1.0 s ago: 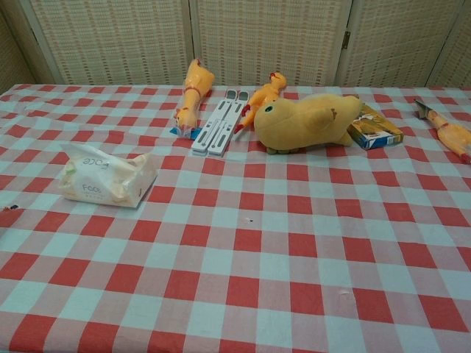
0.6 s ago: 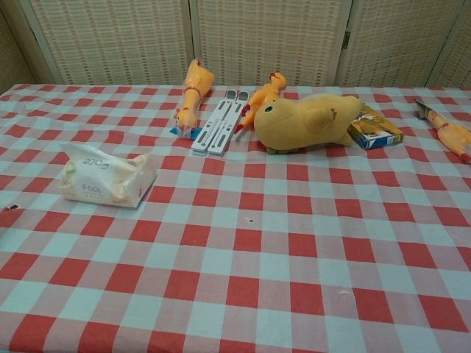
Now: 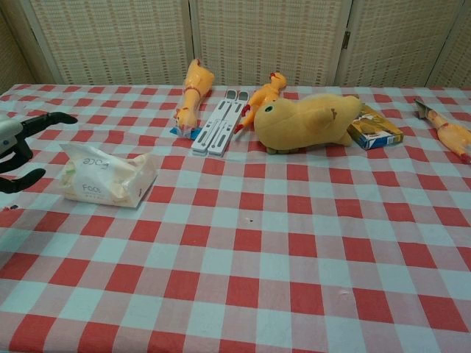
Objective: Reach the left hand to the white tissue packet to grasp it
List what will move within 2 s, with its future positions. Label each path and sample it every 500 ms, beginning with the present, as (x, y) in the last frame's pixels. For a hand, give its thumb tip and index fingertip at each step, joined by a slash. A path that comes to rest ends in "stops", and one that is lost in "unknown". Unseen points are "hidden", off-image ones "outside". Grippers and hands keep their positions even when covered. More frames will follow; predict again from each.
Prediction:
white tissue sheet: (94, 157) (94, 157) (94, 157) (87, 145) (57, 124)
silver robot hand with black fingers: (44, 171)/(77, 121) (81, 157)/(102, 137) (95, 160)/(107, 149) (75, 130)/(80, 128) (9, 76)/(15, 77)

